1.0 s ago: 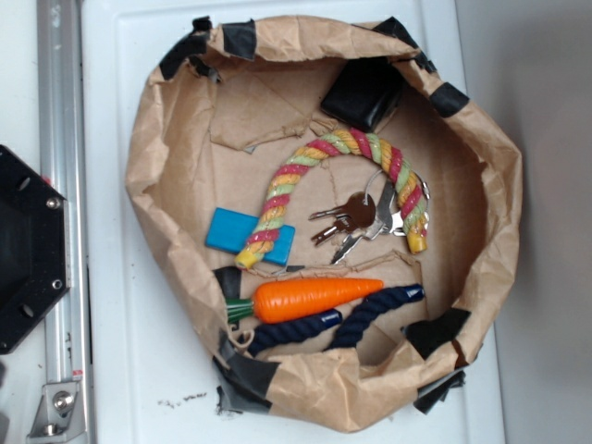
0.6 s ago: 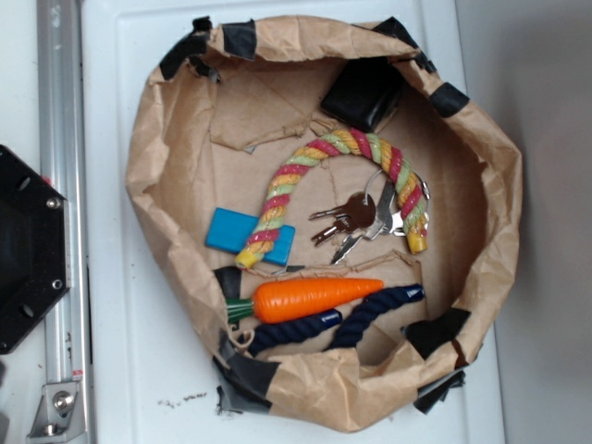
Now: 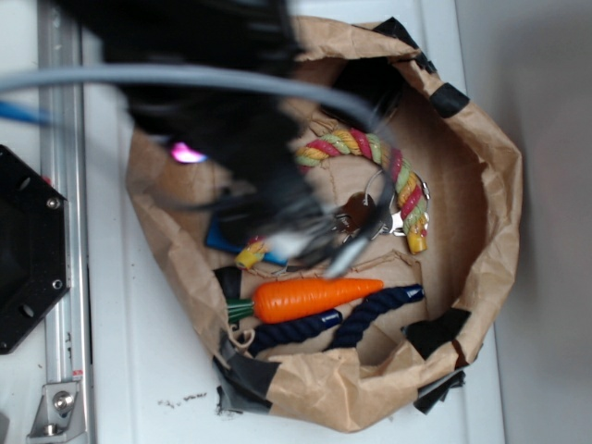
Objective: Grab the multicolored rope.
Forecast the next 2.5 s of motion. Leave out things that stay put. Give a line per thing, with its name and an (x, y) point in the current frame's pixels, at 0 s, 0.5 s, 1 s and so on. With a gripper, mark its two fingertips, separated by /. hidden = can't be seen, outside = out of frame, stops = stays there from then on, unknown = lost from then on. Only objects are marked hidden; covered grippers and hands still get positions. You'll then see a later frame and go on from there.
multicolored twisted rope: (337, 182) (337, 182) (337, 182) (341, 181) (361, 176) (381, 171)
robot's right gripper: (198, 167)/(281, 257) (348, 174)/(419, 230) (280, 160)/(343, 214) (271, 205)/(327, 255) (298, 218)/(331, 251) (348, 177)/(369, 215)

